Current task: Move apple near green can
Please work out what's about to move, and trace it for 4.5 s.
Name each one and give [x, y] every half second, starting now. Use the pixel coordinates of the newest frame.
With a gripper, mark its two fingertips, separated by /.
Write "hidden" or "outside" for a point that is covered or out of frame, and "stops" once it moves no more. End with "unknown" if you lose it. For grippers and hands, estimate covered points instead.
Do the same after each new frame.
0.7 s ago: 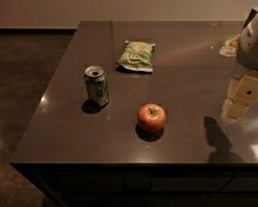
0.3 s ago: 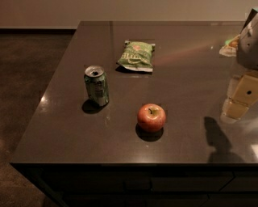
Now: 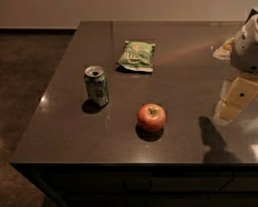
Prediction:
red apple: [152, 118] [152, 118] [152, 118] [152, 118] [152, 118] [149, 116] [140, 109] [131, 103] [126, 103] [123, 104]
robot gripper: [220, 122]/[215, 55] [195, 131]/[189, 68] [175, 138]/[169, 77] [160, 141]/[155, 86] [152, 141]/[148, 96] [148, 132]/[145, 100] [138, 122]/[136, 95] [128, 115]/[127, 89] [124, 116]/[123, 90] [121, 116]/[120, 91]

